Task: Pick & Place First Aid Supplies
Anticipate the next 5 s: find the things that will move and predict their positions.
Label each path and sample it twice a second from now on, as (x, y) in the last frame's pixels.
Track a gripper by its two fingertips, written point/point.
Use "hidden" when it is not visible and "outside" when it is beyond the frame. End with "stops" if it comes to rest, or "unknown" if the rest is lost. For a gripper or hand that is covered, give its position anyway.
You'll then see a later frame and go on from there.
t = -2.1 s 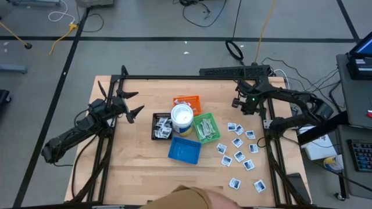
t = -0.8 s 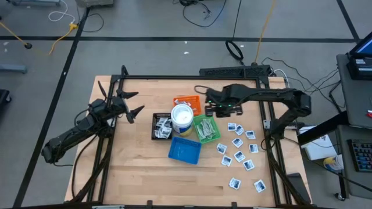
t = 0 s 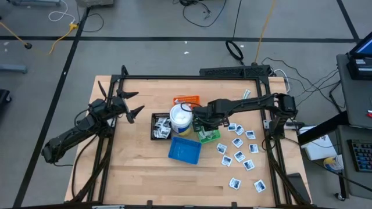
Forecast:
robot's right gripper: (207, 128)/(207, 128) (207, 130)/(211, 129) (210, 114)/(216, 113) (227, 100)/(233, 100) (246, 90)/(251, 92) (244, 93)/(248, 94) (243, 95)/(247, 96) (245, 96)/(245, 96) (249, 100)/(249, 100) (238, 109)/(238, 109) (218, 119)/(218, 119)

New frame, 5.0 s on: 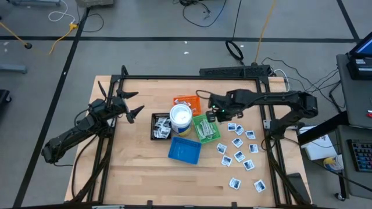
robot's right gripper: (218, 119)/(218, 119) (209, 128)/(209, 128) (207, 127)/(211, 125) (218, 132)/(222, 129) (216, 132)/(217, 131) (215, 133)/(215, 132) (218, 142)/(218, 142) (219, 151)/(219, 151) (225, 132)/(229, 128) (229, 125)/(234, 120) (231, 127)/(234, 123)

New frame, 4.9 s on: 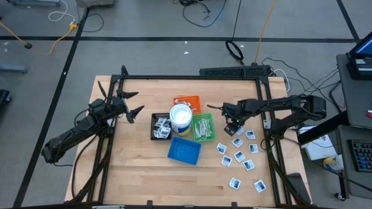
robot's right gripper: (230, 127)/(234, 122) (232, 127)/(232, 126) (233, 129)/(233, 129) (241, 153)/(241, 153) (224, 155)/(224, 155) (197, 150)/(197, 150) (187, 149)/(187, 148) (183, 150)/(185, 145) (192, 155)/(194, 149) (212, 140)/(213, 135) (233, 127)/(235, 122)

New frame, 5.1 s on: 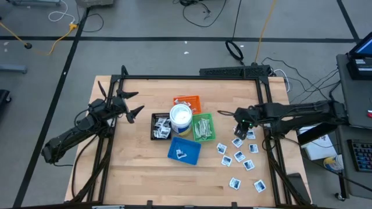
blue and white packet: (238, 130) hidden hidden hidden hidden hidden hidden hidden hidden (191, 155) (191, 155)
robot's right gripper: (236, 126)/(238, 122) (238, 127)/(242, 124) (240, 128)/(241, 127) (239, 127)/(239, 127) (240, 125)/(240, 125) (220, 134)/(220, 134) (200, 145)/(200, 145) (188, 150)/(188, 150) (187, 150)/(187, 149) (189, 150)/(191, 145) (204, 140)/(206, 136)

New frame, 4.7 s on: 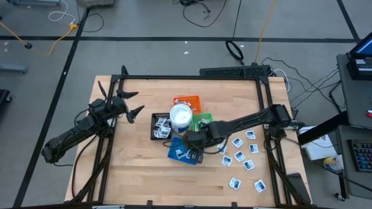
robot's right gripper: (193, 147)/(195, 142) (214, 135)/(218, 130) (237, 129)/(243, 125) (244, 131)/(250, 127) (244, 136)/(249, 132) (247, 135)/(247, 135) (243, 133)/(243, 133) (220, 140)/(220, 140) (196, 147)/(196, 147) (189, 151)/(189, 151) (187, 152)/(190, 149)

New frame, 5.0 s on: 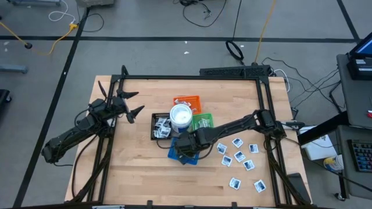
robot's right gripper: (187, 152)/(190, 149) (191, 148)/(195, 144) (211, 144)/(216, 142) (234, 139)/(239, 138) (246, 143)/(251, 141) (248, 149)/(253, 148) (248, 150)/(248, 150) (249, 147)/(249, 147) (234, 150)/(234, 150) (202, 155)/(202, 155) (191, 152)/(191, 152)

